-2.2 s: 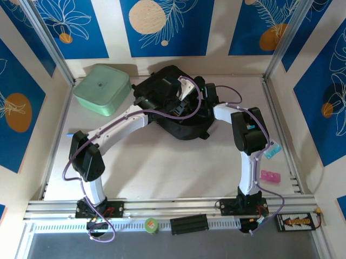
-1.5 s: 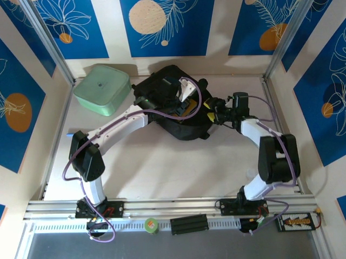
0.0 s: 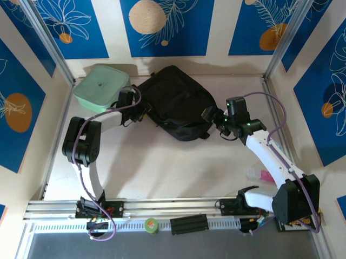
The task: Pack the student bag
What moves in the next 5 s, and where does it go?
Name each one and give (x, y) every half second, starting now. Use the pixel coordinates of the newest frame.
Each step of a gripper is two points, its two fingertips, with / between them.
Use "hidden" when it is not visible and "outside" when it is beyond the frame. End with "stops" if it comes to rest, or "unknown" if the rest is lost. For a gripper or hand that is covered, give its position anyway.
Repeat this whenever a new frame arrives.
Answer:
black backpack: (178, 103) (182, 105) (185, 107) stops
robot's left gripper: (146, 114)/(150, 109) (150, 109)/(150, 109) (158, 107)/(158, 107) (161, 110)/(161, 110) (161, 110)/(161, 110) (161, 110)/(161, 110) (161, 111)/(161, 110) (159, 110)/(159, 110) (158, 111)/(158, 111) (160, 112)/(160, 112) (152, 111)/(156, 107)
robot's right gripper: (206, 115)/(218, 125) (195, 116)/(206, 121) (171, 129)/(181, 130) (172, 125)/(183, 130) (169, 123)/(179, 130) (174, 126)/(178, 129) (176, 126)/(179, 128) (185, 132)/(185, 132) (194, 135)/(194, 135) (201, 133)/(201, 133) (193, 129)/(193, 129)

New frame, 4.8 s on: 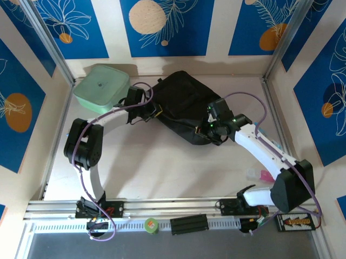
black backpack: (189, 107) (184, 107) (179, 107) (179, 107) (179, 107) (180, 107) (181, 107) (182, 106) (179, 106) (181, 106) (182, 107)
robot's left gripper: (160, 111)/(160, 111) (144, 118)/(149, 112) (156, 118)/(159, 113) (157, 120)/(160, 116) (157, 120)/(159, 116) (159, 117)/(159, 117) (161, 119)/(161, 118) (162, 116)/(162, 116) (155, 115)/(155, 115) (161, 115)/(161, 115) (166, 118)/(166, 117)
robot's right gripper: (199, 132)/(200, 132) (181, 124)/(181, 124) (168, 125)/(168, 125) (167, 126)/(168, 126) (167, 126)/(167, 126) (172, 128)/(172, 128) (178, 130)/(178, 131) (183, 128)/(183, 128) (182, 132)/(183, 133) (174, 121)/(182, 123) (181, 121)/(192, 124)

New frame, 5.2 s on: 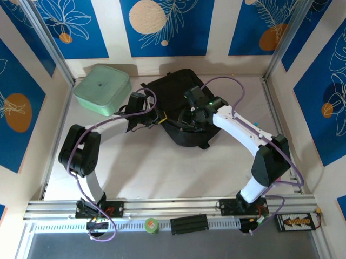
robot's left gripper: (166, 117)/(166, 117) (166, 117)/(166, 116) (164, 118)/(165, 118) (162, 117)/(162, 117) (154, 114)/(155, 114) (152, 124)/(158, 118) (156, 126)/(159, 120) (159, 126)/(160, 124) (157, 123)/(157, 123) (155, 120)/(155, 120) (153, 120)/(153, 119)
robot's right gripper: (183, 122)/(192, 125) (182, 127)/(187, 128) (185, 126)/(186, 126) (194, 127)/(195, 128) (204, 128)/(204, 128) (179, 125)/(179, 125) (167, 124)/(168, 124) (167, 125)/(167, 125) (175, 129)/(175, 129) (176, 127)/(176, 127) (180, 129)/(181, 129)

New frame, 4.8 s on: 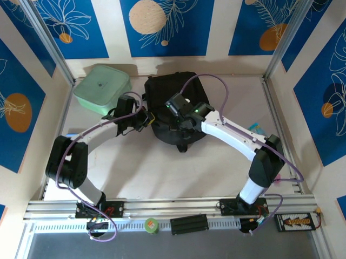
robot's left gripper: (153, 119)/(153, 119) (150, 120)/(152, 117) (144, 127)/(149, 121) (148, 128)/(150, 126) (149, 126)/(149, 126) (148, 125)/(148, 125) (151, 125)/(151, 125) (152, 125)/(152, 125) (152, 125)/(152, 125) (154, 128)/(154, 127) (153, 128)/(153, 128)
robot's right gripper: (178, 124)/(179, 124) (173, 134)/(174, 134) (159, 133)/(159, 133) (157, 133)/(157, 133) (167, 133)/(168, 133) (175, 138)/(176, 138) (165, 129)/(175, 130) (162, 129)/(166, 129) (166, 128)/(167, 128) (177, 134)/(178, 134) (182, 134)/(183, 134)

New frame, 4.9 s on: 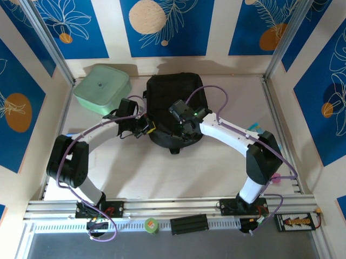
robot's left gripper: (153, 128)/(153, 128) (153, 128)/(154, 128) (154, 128)/(154, 128) (142, 120)/(149, 114) (149, 131)/(155, 125) (149, 132)/(150, 131) (147, 132)/(147, 132) (146, 131)/(147, 131) (152, 119)/(160, 120) (174, 130)/(179, 137) (178, 135)/(180, 138)
robot's right gripper: (181, 135)/(181, 135) (184, 133)/(184, 133) (186, 133)/(186, 133) (165, 123)/(165, 124) (161, 130)/(162, 130) (177, 136)/(177, 136) (193, 137)/(193, 137) (198, 130)/(198, 130) (190, 126)/(190, 126) (193, 127)/(193, 127) (194, 126)/(194, 126)

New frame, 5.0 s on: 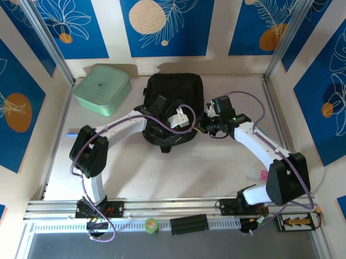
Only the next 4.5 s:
black backpack: (173, 109) (174, 109) (174, 110) (174, 111) (174, 115) (174, 119) (175, 122) (175, 122) (169, 125) (167, 125)
robot's left gripper: (178, 135)/(180, 138) (179, 136)/(179, 136) (178, 138)/(178, 139) (177, 142)/(177, 143) (178, 145)/(178, 146) (178, 138)/(186, 148) (170, 100)/(184, 104) (175, 105)/(186, 106) (174, 113)/(184, 113) (172, 118)/(181, 118)
robot's right gripper: (194, 126)/(194, 126) (204, 126)/(204, 126) (211, 122)/(212, 122) (207, 111)/(207, 111) (205, 109)/(205, 109) (211, 124)/(214, 125) (205, 102)/(215, 109) (198, 113)/(206, 119) (190, 132)/(195, 135) (188, 134)/(193, 137)

